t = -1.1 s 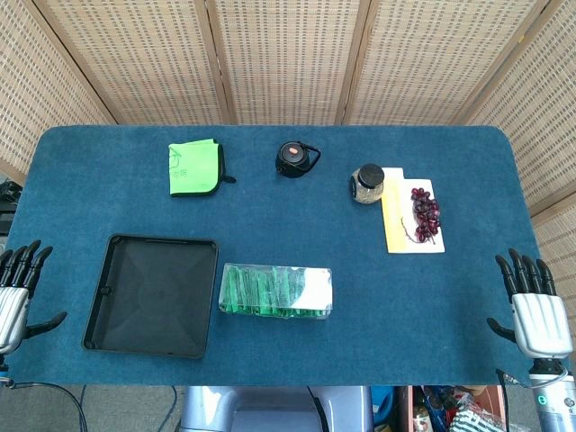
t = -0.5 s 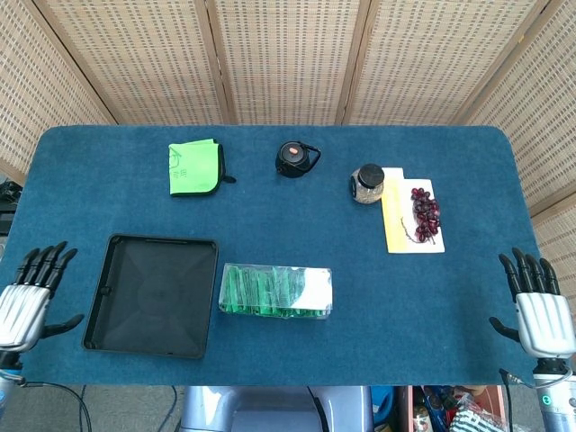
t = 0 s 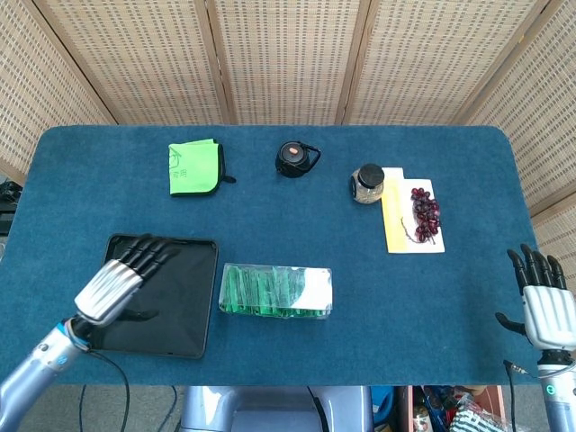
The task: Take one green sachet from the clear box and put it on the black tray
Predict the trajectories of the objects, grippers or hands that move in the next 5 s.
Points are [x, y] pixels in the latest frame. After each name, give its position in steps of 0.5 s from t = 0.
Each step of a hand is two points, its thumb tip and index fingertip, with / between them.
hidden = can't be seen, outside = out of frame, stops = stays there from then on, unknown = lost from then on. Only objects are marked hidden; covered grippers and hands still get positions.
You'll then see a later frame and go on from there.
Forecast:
clear plastic box with hinged lid: [275, 291] [275, 291] [275, 291] [275, 291] [276, 291] [277, 287] [277, 271] stops
left robot hand: [157, 313]/[178, 251] [228, 320]/[271, 269] [265, 313]/[310, 266] [268, 312]/[313, 266] [273, 295]/[307, 259] [274, 267]/[297, 240] [258, 234]/[275, 206] [265, 266]/[289, 240] [264, 283]/[277, 271] stops
right robot hand: [496, 314]/[509, 250] [506, 311]/[522, 247] [514, 311]/[533, 247] stops

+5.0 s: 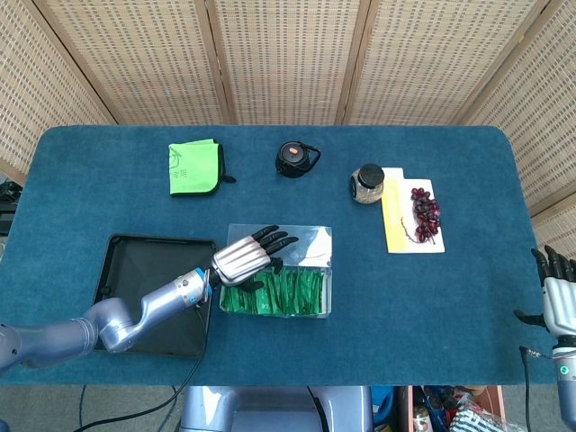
green sachet: [277, 291] [277, 291] [277, 291] [277, 291] [277, 291] [277, 289] [276, 275] [252, 260] [210, 263] [162, 279] [154, 282]
green sachet: [275, 292] [275, 292] [275, 292] [275, 292] [275, 292] [275, 292] [277, 283] [256, 269] [212, 271] [161, 286] [153, 299]
left robot hand: [263, 284]/[276, 273] [265, 286]/[278, 276] [267, 286]/[278, 278] [269, 285]/[276, 280] [268, 285]/[273, 282] [269, 281]/[274, 277] [262, 271]/[267, 266] [233, 261]/[239, 254] [186, 266]/[194, 247] [134, 281]/[144, 242] [110, 274]/[108, 214]
right robot hand: [514, 311]/[533, 249] [514, 311]/[532, 249] [514, 311]/[532, 249] [513, 311]/[531, 249] [513, 311]/[530, 249] [512, 311]/[529, 250] [510, 312]/[527, 250] [505, 313]/[520, 250] [501, 315]/[513, 252] [497, 316]/[507, 253] [494, 316]/[504, 253]

